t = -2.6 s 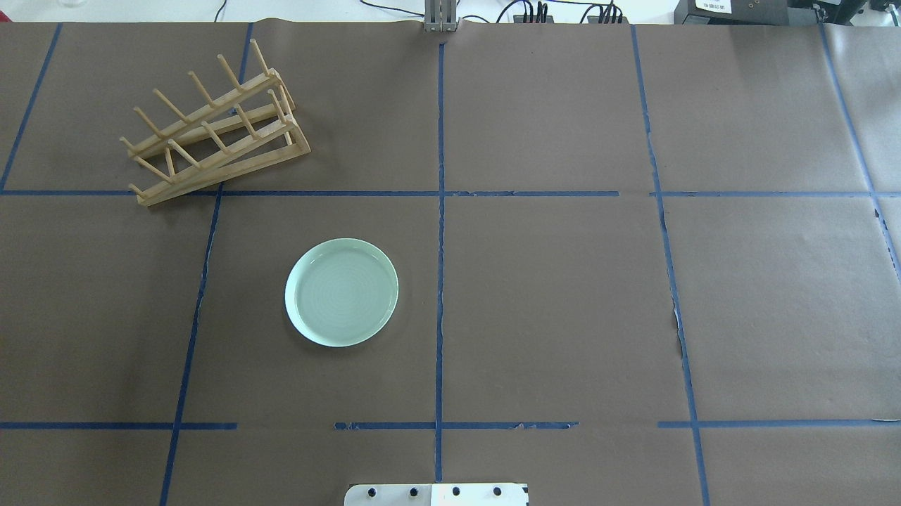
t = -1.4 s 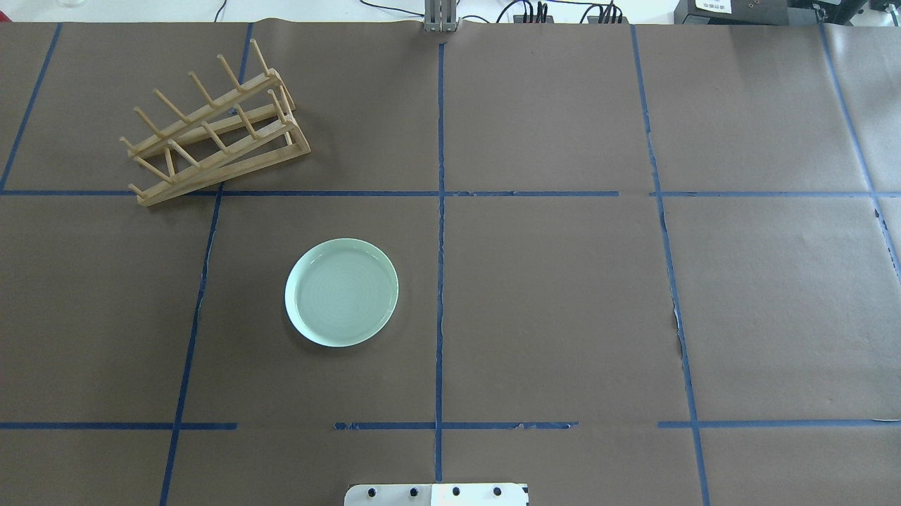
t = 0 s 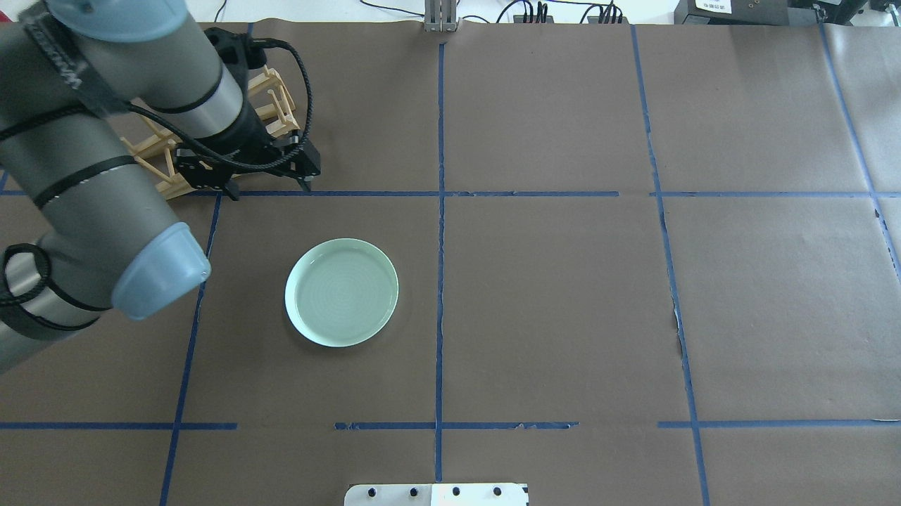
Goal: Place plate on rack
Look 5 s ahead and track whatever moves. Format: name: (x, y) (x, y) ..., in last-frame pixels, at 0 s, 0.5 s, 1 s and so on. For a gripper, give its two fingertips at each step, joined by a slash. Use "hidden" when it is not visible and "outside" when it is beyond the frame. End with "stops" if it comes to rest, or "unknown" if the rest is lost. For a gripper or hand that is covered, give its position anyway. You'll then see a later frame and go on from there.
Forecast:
pale green plate: (342, 292) (342, 292) (342, 292) (342, 292) (342, 292) (342, 292) (342, 292) (341, 299) (328, 299) (290, 256) (237, 183)
robot gripper: (265, 157)/(265, 200) (336, 208)/(336, 247) (360, 229)/(359, 265) (386, 253)/(383, 285) (384, 256)/(382, 288) (384, 258)/(381, 288) (384, 260)/(380, 287) (383, 269)/(381, 277) (372, 266)/(371, 274) (330, 217)/(327, 225) (269, 138)/(264, 145)

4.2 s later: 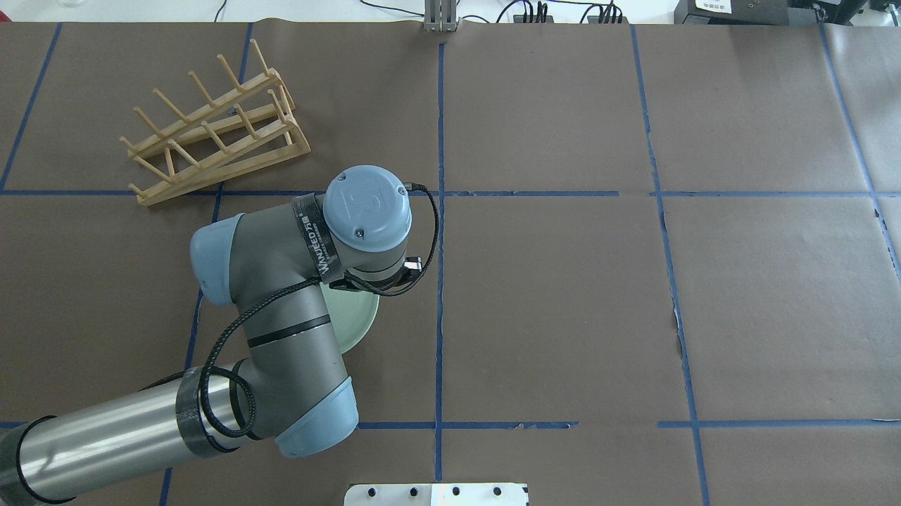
pale green plate: (321, 299) (269, 227) (216, 154) (160, 85) (128, 47) (137, 42) (145, 38) (166, 38) (185, 37) (205, 31) (218, 29)
robot gripper: (366, 264)/(365, 273) (305, 185)/(302, 193) (244, 107)/(239, 113) (181, 33)/(174, 37) outside outside outside outside outside outside outside

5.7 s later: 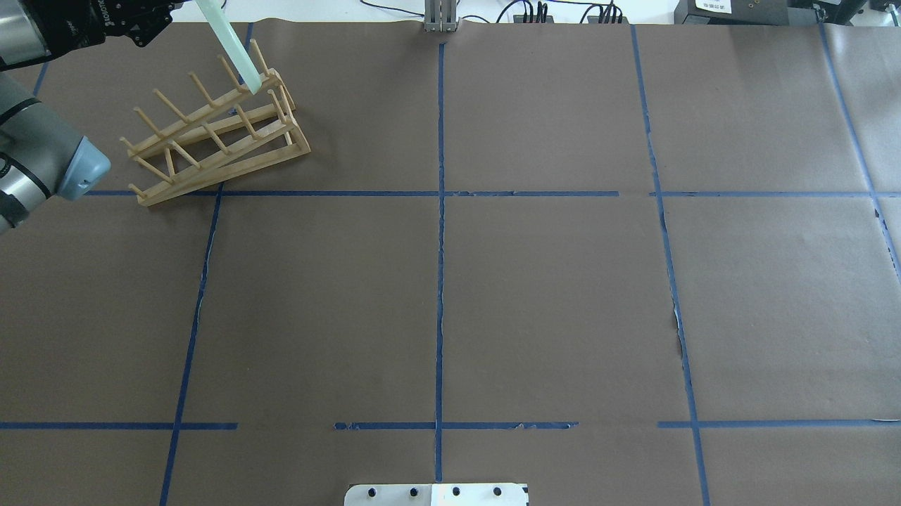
pale green plate: (227, 35) (230, 42) (235, 56) (235, 63) (235, 63) (248, 72) stops
robot gripper: (207, 0)/(201, 3) (213, 3)/(208, 8) (222, 18)/(216, 23) (222, 25)/(217, 31) (221, 24)/(217, 30) (214, 4)/(212, 44) (203, 8)/(195, 46) (192, 16)/(175, 46) (112, 33)/(106, 51) (56, 45)/(58, 53) outside

